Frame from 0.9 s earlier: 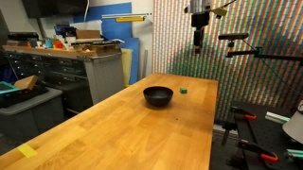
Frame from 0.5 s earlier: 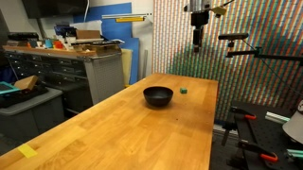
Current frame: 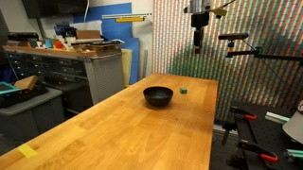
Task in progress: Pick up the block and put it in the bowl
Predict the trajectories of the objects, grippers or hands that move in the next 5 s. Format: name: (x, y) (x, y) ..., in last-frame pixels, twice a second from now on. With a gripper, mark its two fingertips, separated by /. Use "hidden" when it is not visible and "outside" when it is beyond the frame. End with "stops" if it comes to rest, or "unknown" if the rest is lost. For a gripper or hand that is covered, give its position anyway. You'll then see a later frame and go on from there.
gripper: (199, 48)/(197, 53) (198, 53)/(200, 58) (193, 58)/(197, 63) (189, 66)/(193, 72) (185, 71)/(188, 77) (185, 76)/(188, 82) (184, 80)/(188, 86) (184, 82)/(187, 88) (183, 85)/(185, 90) (182, 87)/(184, 92) (182, 88)/(183, 91)

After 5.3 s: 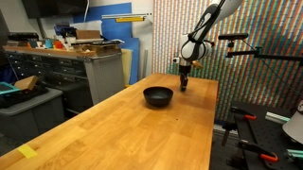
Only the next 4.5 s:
green block: (183, 89) (180, 87) (172, 85) (167, 86) (164, 89) (161, 92) (158, 96) stops
gripper: (182, 87)/(183, 90) (179, 86)/(181, 89) (170, 84)/(172, 87) (164, 84)/(166, 87) (161, 87)/(163, 91) (159, 91)/(161, 95) (158, 95)/(159, 99) (154, 90)/(156, 96) (154, 79)/(153, 85) (162, 68)/(157, 73)

